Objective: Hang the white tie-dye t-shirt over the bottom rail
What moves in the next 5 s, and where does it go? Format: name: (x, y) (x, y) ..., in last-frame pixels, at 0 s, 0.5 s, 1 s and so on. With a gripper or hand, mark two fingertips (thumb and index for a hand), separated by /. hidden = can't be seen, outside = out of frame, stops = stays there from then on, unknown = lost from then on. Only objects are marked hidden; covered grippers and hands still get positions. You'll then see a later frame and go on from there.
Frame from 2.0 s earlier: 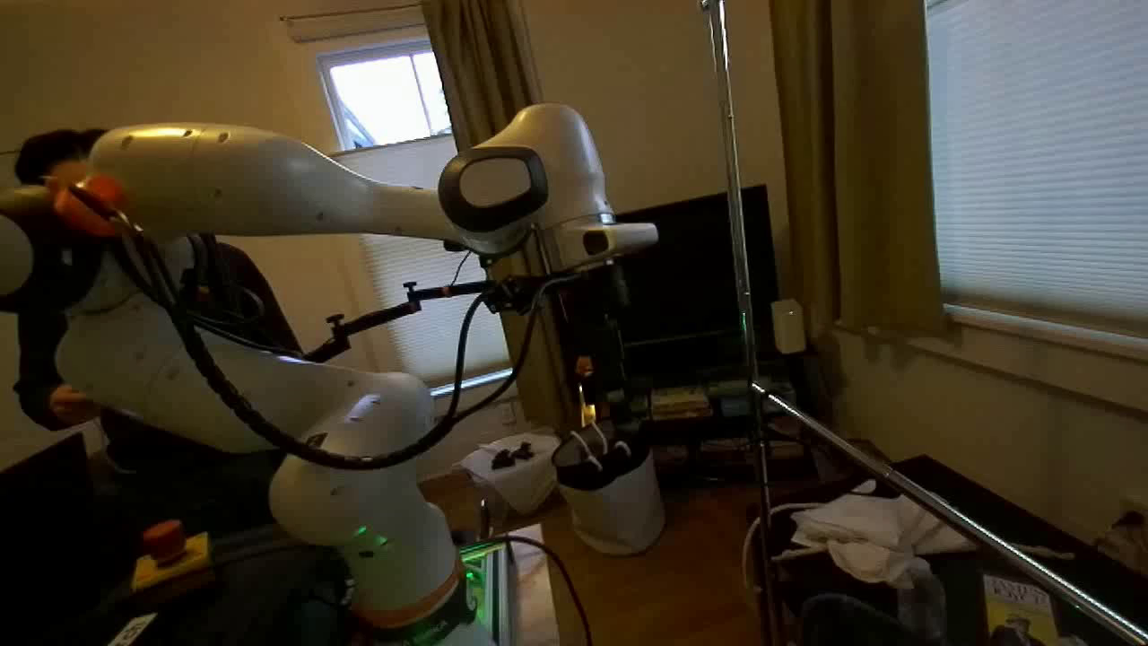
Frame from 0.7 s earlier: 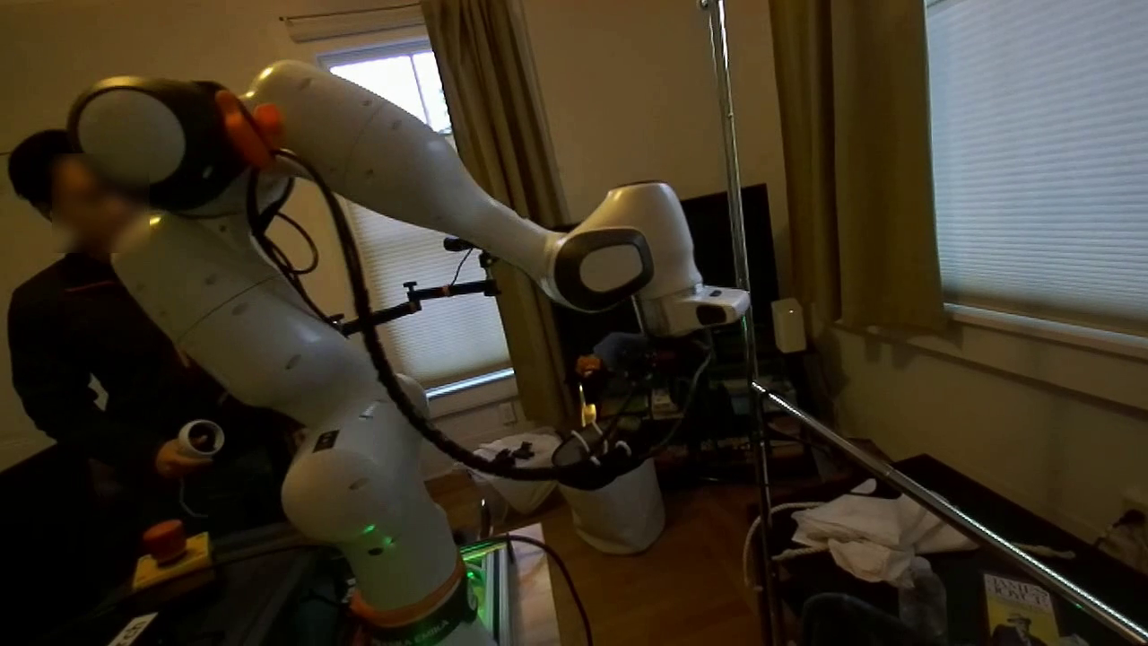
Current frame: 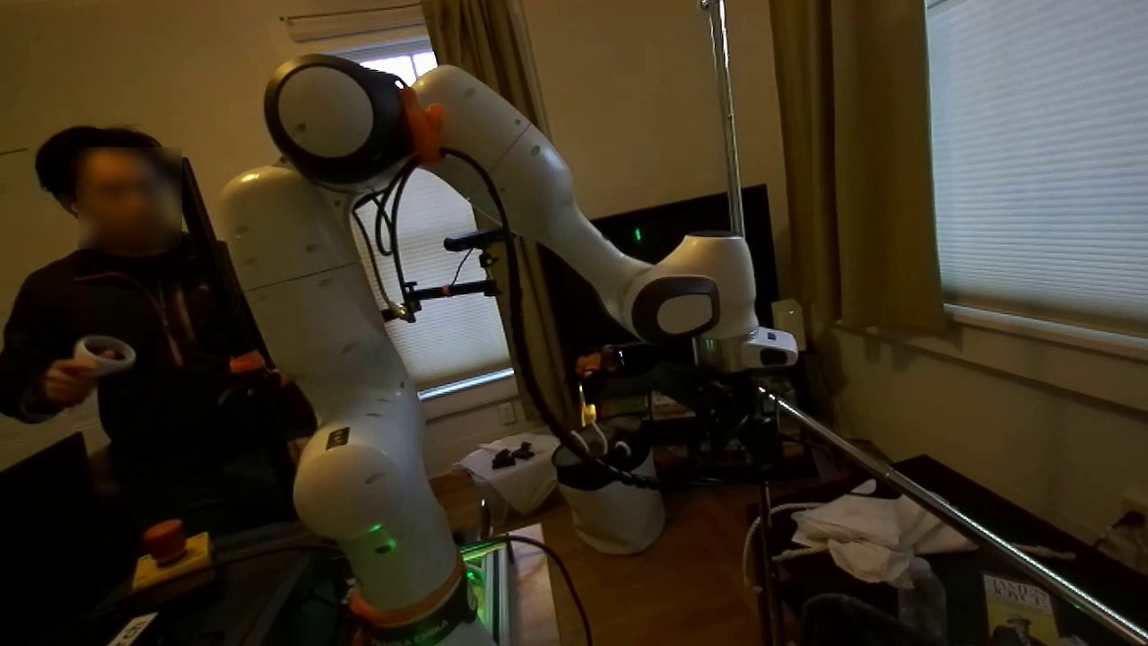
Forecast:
white VR controller: (97, 359) (143, 449) (136, 511) (94, 452) (59, 397) (82, 377) (145, 360) (247, 336) (270, 332) (294, 343) (315, 366)
operator's hand: (86, 366)/(97, 380) (130, 452)/(141, 467) (122, 504)/(131, 522) (78, 445)/(86, 464) (43, 391)/(51, 412) (75, 379)/(89, 394) (140, 367)/(155, 378) (236, 341)/(245, 355) (261, 338)/(271, 351) (285, 349)/(295, 362) (307, 368)/(315, 380)
gripper: (762, 480)/(720, 454) (786, 529)/(749, 495) (778, 595)/(748, 551) (764, 629)/(739, 581) outside/(759, 622) outside outside outside outside outside outside

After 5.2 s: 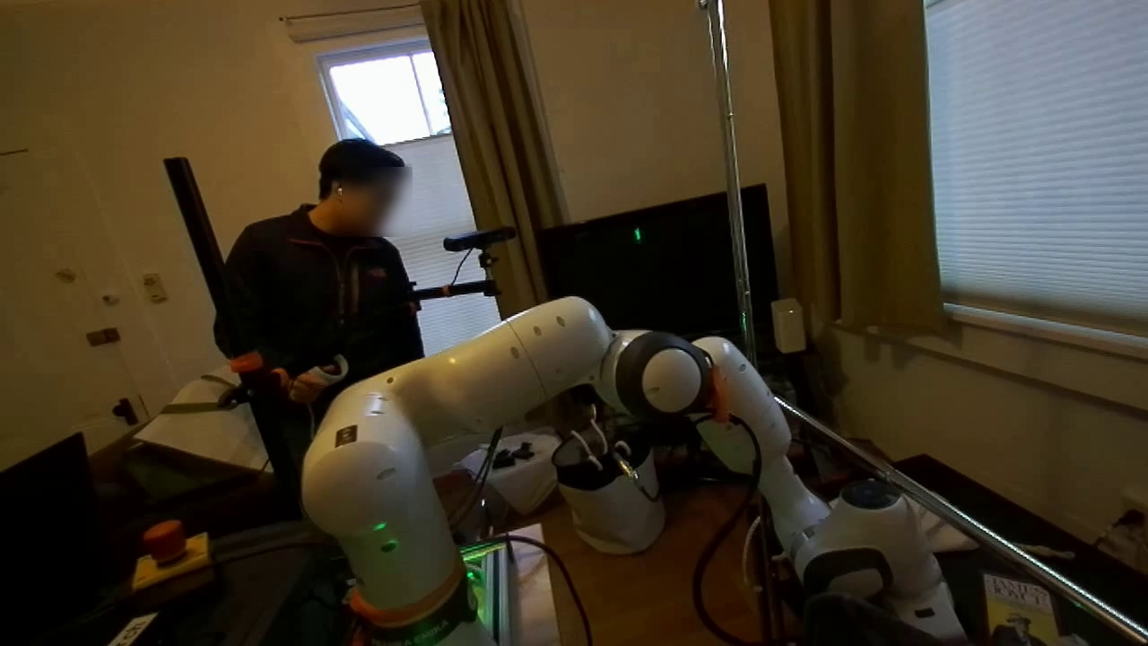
white patterned shirt: hidden hidden hidden hidden hidden hidden hidden (799, 629) (813, 609) (818, 583) (829, 570)
white VR controller: (323, 375) (321, 377) (283, 352) (243, 326) (205, 298) (182, 262) (203, 274) (220, 268) (181, 196) (182, 199) (211, 270)
operator's hand: (316, 375)/(323, 388) (312, 377)/(319, 389) (276, 355)/(285, 367) (237, 332)/(249, 344) (200, 307)/(214, 318) (178, 270)/(192, 281) (193, 279)/(206, 291) (208, 272)/(219, 285) (174, 202)/(188, 215) (172, 203)/(188, 217) (198, 274)/(211, 286)
gripper: outside outside outside outside outside outside (783, 621)/(783, 621) (800, 614)/(800, 613) (830, 570)/(830, 569) (814, 511)/(814, 510) (817, 496)/(817, 495)

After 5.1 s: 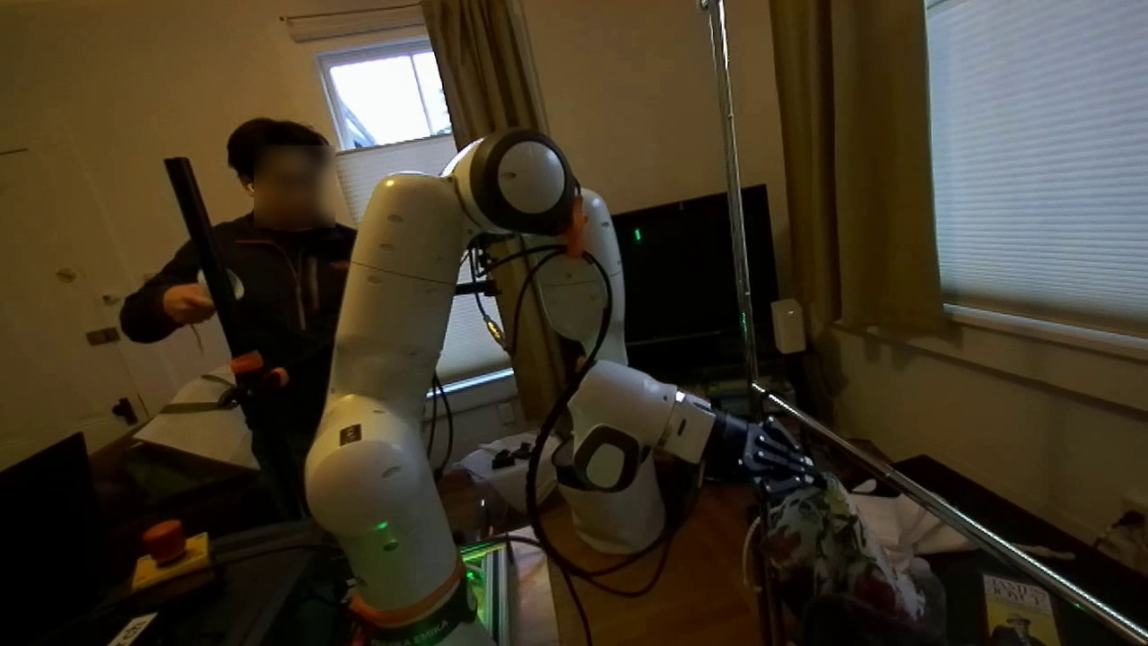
white patterned shirt: (832, 567) (853, 504) (874, 441) (895, 299) (911, 241) (954, 323) (901, 447) (868, 493) (860, 488) (832, 475) (810, 469)
white VR controller: (219, 289) (208, 258) (198, 228) hidden hidden (203, 366) (128, 396) (168, 365) (216, 376) (221, 397) (225, 388)
operator's hand: (204, 293)/(217, 305) (196, 261)/(208, 275) (187, 230)/(199, 245) outside (278, 312)/(285, 328) (219, 343)/(221, 365) (118, 384)/(105, 407) (154, 354)/(149, 377) (210, 365)/(203, 390) (218, 385)/(207, 409) (220, 376)/(212, 400)
gripper: (827, 482)/(827, 480) (848, 365)/(847, 365) (858, 313)/(858, 313) (861, 109)/(861, 110) (872, 30)/(871, 31) (935, 157)/(934, 157) (867, 327)/(867, 326) (776, 443)/(776, 442) (763, 469)/(762, 468) (724, 494)/(724, 493) (718, 519)/(718, 515)

